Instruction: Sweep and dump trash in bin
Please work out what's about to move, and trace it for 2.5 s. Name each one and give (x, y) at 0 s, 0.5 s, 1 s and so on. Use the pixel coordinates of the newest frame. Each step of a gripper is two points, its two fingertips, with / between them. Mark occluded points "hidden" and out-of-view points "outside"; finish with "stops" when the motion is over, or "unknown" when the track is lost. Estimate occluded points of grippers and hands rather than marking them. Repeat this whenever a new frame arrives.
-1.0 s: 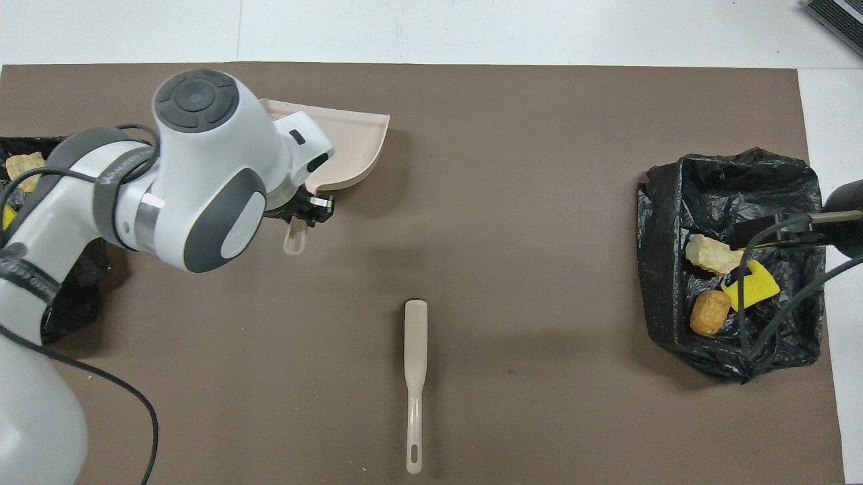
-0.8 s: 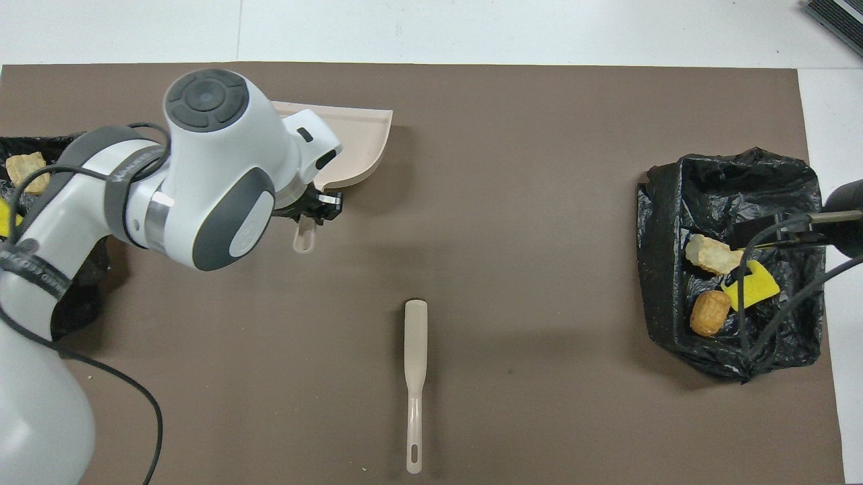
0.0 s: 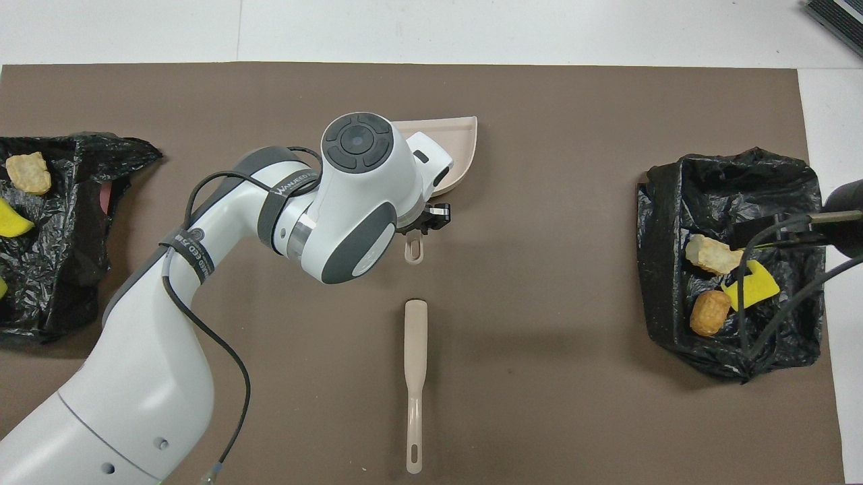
robot's left gripper: (423, 226)/(406, 227) (428, 222)/(384, 224) (347, 202)/(289, 201) (194, 219)/(121, 215) (33, 261)/outside (38, 243)/outside

